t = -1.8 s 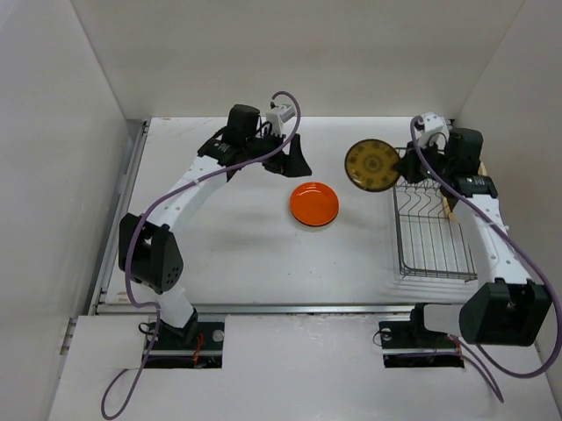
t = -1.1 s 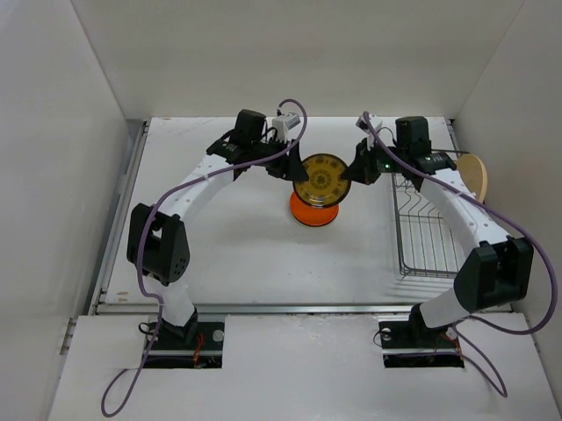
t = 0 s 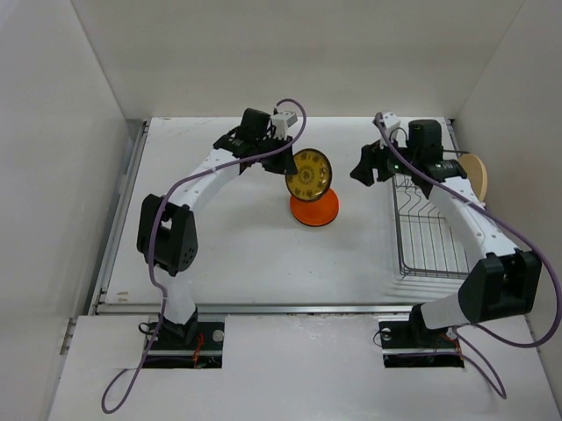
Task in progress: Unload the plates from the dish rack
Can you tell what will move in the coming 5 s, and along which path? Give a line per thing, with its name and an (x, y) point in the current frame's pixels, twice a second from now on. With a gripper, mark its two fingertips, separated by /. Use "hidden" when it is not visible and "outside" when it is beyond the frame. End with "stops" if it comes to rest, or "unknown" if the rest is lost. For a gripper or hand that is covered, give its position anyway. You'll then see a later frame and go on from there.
yellow patterned plate with dark rim: (308, 175) (302, 187) (304, 191) (309, 196) (314, 203) stops
robot's left gripper: (295, 171)/(297, 171) (290, 183)/(292, 183) (291, 187)/(293, 187) (289, 187)/(295, 188) (278, 183)/(291, 185) (260, 145)/(284, 149) (258, 151)/(285, 155) (257, 151)/(284, 156) (262, 157)/(289, 162) stops
robot's right gripper: (350, 174)/(365, 165) (367, 160)/(384, 153) (368, 160)/(385, 153) (369, 160)/(386, 152) (381, 156)/(402, 150) (438, 164)/(467, 162) (474, 176)/(502, 179) (479, 182)/(497, 184) (479, 183)/(497, 183) (480, 187)/(488, 187) (488, 187)/(489, 187)

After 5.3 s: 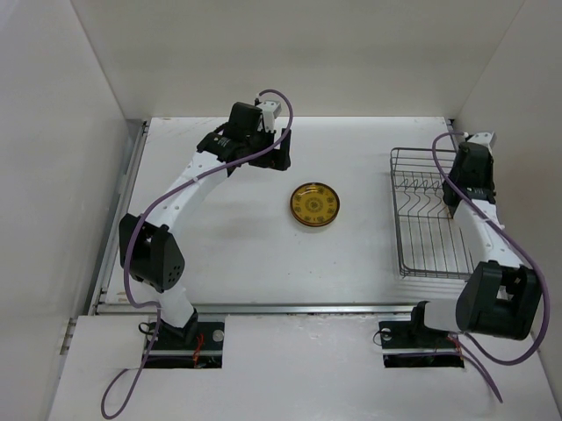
beige plate: hidden (475, 163) (420, 154) (360, 176) (343, 189) (342, 188) (331, 189) (326, 185) (316, 179) (288, 168) (255, 164)
robot's left gripper: (263, 158)/(289, 163) (263, 158)/(289, 163) (271, 163)/(295, 170) (286, 163)/(306, 174) (290, 161)/(307, 175) (279, 152)/(300, 166) (286, 155)/(305, 169) (295, 167)/(302, 172) (296, 169)/(298, 171) (263, 158)/(266, 158) (230, 164)/(233, 163)
robot's right gripper: (492, 186)/(493, 186) (508, 176)/(509, 176) (465, 153)/(466, 153) (383, 166)/(384, 166) (369, 171)/(370, 171) (371, 172)/(371, 172) (357, 174)/(358, 174) (352, 166)/(352, 165) (338, 174)/(349, 159) (360, 164)/(381, 152) (368, 159)/(389, 148)

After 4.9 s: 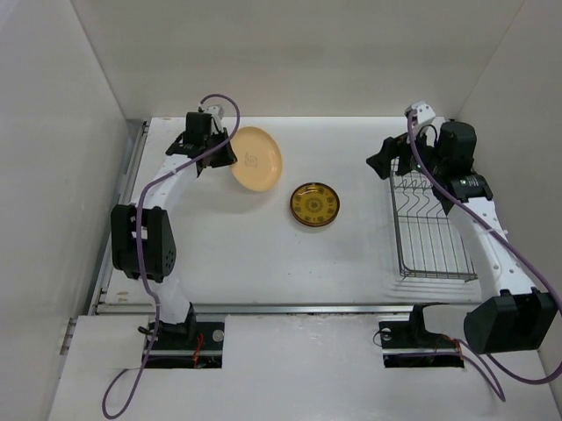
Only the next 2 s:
beige plate: (256, 159) (256, 172) stops
robot's left gripper: (233, 159)/(236, 159) (233, 171)/(236, 170) (225, 187)/(235, 184) (219, 188)/(232, 184) (218, 188)/(233, 184)

